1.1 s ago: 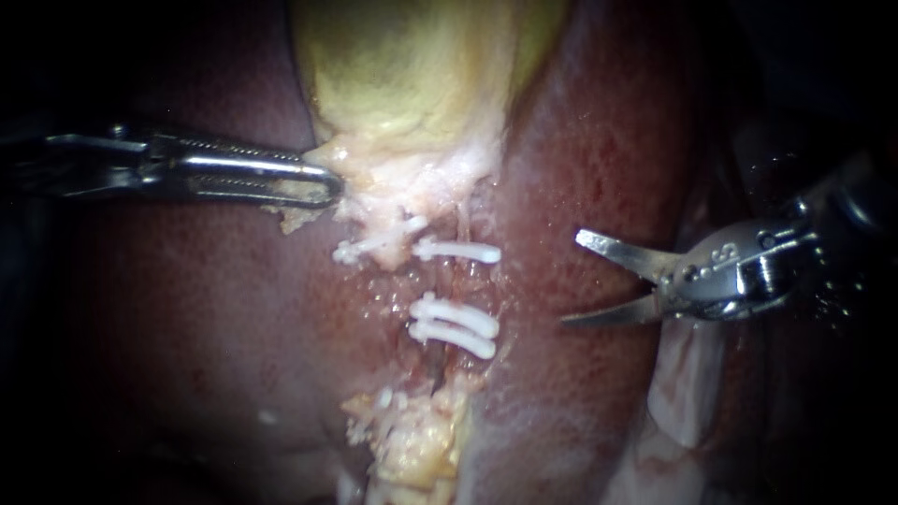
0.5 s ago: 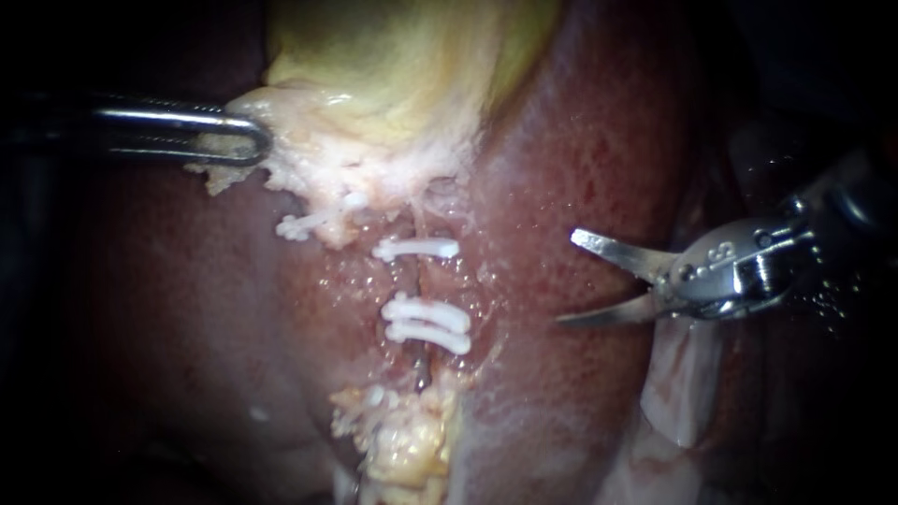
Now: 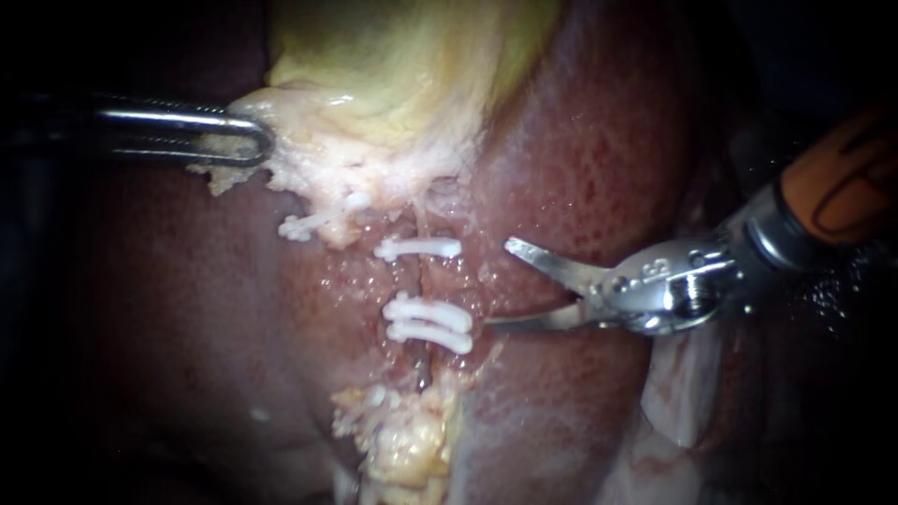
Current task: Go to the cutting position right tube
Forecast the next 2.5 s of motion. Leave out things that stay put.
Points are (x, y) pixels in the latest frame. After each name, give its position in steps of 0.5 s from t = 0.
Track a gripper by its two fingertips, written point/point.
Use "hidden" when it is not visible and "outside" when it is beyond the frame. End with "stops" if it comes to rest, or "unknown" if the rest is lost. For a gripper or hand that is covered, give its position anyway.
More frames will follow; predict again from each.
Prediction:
thin tube with white clips: (422, 288) (422, 288) (422, 290) (420, 295) (416, 300) (413, 304)
right gripper: (507, 243)/(484, 323) (449, 251)/(423, 318) (410, 268)/(404, 338) (383, 279)/(394, 353) (358, 285)/(369, 360) (333, 292)/(345, 366)

